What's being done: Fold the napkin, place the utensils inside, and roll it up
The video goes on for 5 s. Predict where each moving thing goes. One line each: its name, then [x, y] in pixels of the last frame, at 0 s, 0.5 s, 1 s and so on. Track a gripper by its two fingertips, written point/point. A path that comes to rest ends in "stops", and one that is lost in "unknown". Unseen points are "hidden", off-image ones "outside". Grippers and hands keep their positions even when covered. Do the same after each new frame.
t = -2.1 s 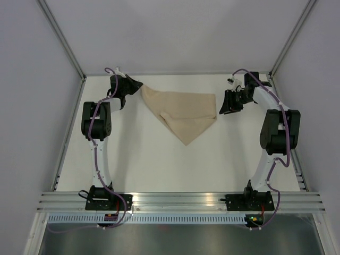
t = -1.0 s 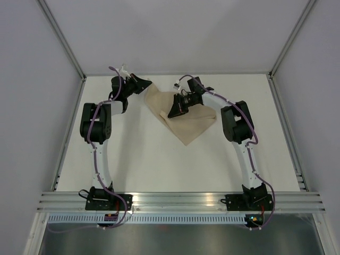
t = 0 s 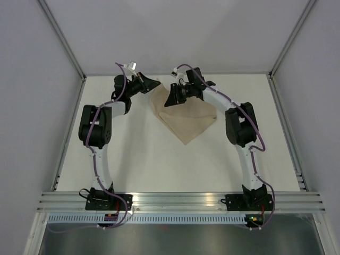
robot's left gripper: [160, 83]/[160, 83] [181, 108]/[181, 108] [185, 127]/[185, 127] [186, 132]/[187, 132] [187, 128]/[190, 130] [176, 113]/[182, 115] [153, 92]/[162, 91] [157, 99]/[162, 99] [160, 106]/[163, 105] [161, 110]/[164, 110] [161, 123]/[163, 122]
robot's right gripper: [165, 106]/[167, 105] [196, 92]/[197, 91] [206, 106]/[207, 105] [207, 113]/[209, 112] [207, 117]/[209, 116] [209, 116]/[211, 115] [199, 115]/[201, 114] [215, 126]/[216, 126] [214, 126]/[215, 125] [211, 117]/[212, 117] [208, 111]/[209, 111]

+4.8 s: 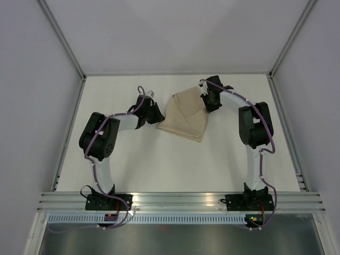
robot's left gripper: [163, 119]/[164, 119] [159, 129]/[160, 128] [151, 129]/[154, 128] [150, 111]/[155, 110] [149, 106]/[155, 105] [149, 105]/[155, 104] [151, 104]/[157, 103] [152, 104]/[158, 103] [154, 110]/[160, 109] [156, 113]/[162, 113] [161, 121]/[166, 122]
robot's right gripper: [209, 112]/[210, 111] [203, 112]/[204, 112] [206, 112]/[208, 111] [207, 107]/[212, 102] [185, 136]/[187, 128] [182, 144]/[183, 136] [183, 142]/[185, 133] [184, 143]/[186, 134] [186, 140]/[187, 134] [186, 139]/[187, 135] [187, 138]/[188, 136]

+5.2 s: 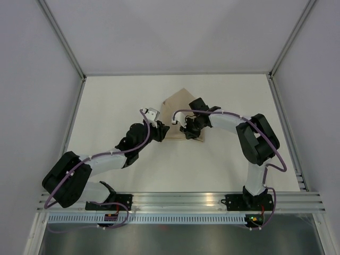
beige cloth napkin: [182, 117] [182, 118] [188, 120] [192, 122] [194, 124] [194, 124] [194, 126] [195, 129] stops
robot's left gripper: [165, 124]/[169, 126] [172, 127]/[176, 131] [185, 127]/[190, 135] [186, 136]/[189, 145] [191, 141]/[194, 151] [194, 145]/[194, 145] [196, 147]/[196, 147] [197, 150]/[197, 150] stops
robot's right gripper: [188, 138]/[188, 136] [189, 138]/[189, 137] [194, 141]/[194, 140] [198, 145]/[198, 144] [199, 146]/[199, 145] [199, 146]/[199, 145] [201, 146]/[202, 145] [203, 131]/[206, 127] [210, 134]/[214, 129] [201, 152]/[202, 144] [199, 154]/[199, 146]

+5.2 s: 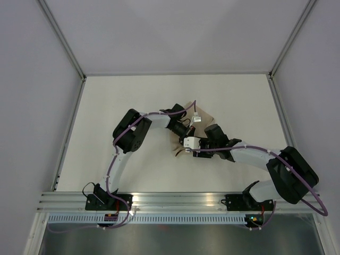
beige cloth napkin: [194, 130] [193, 130] [191, 129] [190, 130] [193, 137] [200, 140] [200, 140] [200, 140] [203, 140] stops
robot's left gripper: [196, 152]/[196, 152] [194, 151]/[194, 151] [194, 150]/[194, 150] [191, 142]/[192, 143] [179, 123]/[182, 126] [187, 139]/[190, 145] [198, 157]/[200, 164] [202, 159]/[203, 164] [205, 161]/[205, 161] stops
robot's right gripper: [199, 152]/[199, 145] [197, 150]/[197, 146] [197, 150]/[197, 148] [197, 149]/[197, 148] [200, 156]/[199, 155] [204, 161]/[204, 161] [204, 161]/[204, 161] [204, 161]/[204, 161] [206, 161]/[206, 160] [207, 142]/[209, 137] [220, 135]/[225, 128]

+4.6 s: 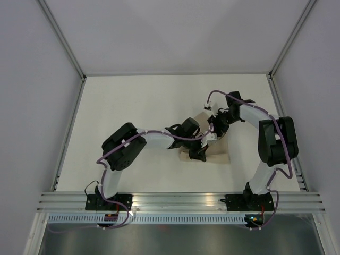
beige cloth napkin: [205, 141] [205, 141] [204, 142] [204, 142] [204, 142] [203, 141] [202, 139] [200, 138] stops
robot's left gripper: [206, 161]/[206, 161] [206, 162]/[206, 162] [206, 162]/[206, 162] [206, 162]/[206, 162] [206, 162]/[206, 162] [205, 161]/[205, 161] [198, 151]/[200, 152] [185, 134]/[187, 134] [187, 138]/[190, 141] [194, 145]/[198, 157] [200, 145]/[202, 154]
robot's right gripper: [210, 136]/[213, 132] [220, 138]/[224, 131] [210, 160]/[211, 151] [210, 166]/[211, 157] [208, 163]/[209, 158] [207, 162]/[208, 159] [203, 158]/[203, 156] [201, 155]/[201, 153] [202, 154]/[202, 153] stops

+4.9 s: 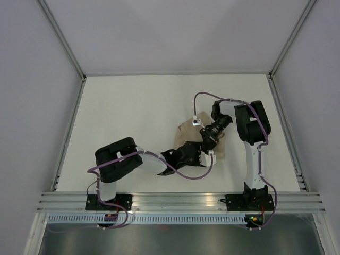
robot's left gripper: [199, 142]/[201, 154] [204, 151]/[204, 154] [206, 150]/[207, 152] [205, 148]/[205, 149] [202, 152]/[203, 152] [202, 153]/[203, 153] [198, 146]/[200, 147] [181, 130]/[186, 132] [193, 140]/[197, 149] [199, 141]/[201, 152] [202, 148]/[202, 150]
robot's right gripper: [204, 154]/[204, 154] [206, 154]/[206, 154] [208, 144]/[211, 140] [222, 132]/[227, 125] [208, 154]/[210, 144] [204, 153]/[204, 150] [201, 150]/[202, 148] [201, 147]/[201, 146] [203, 148]/[203, 148] stops

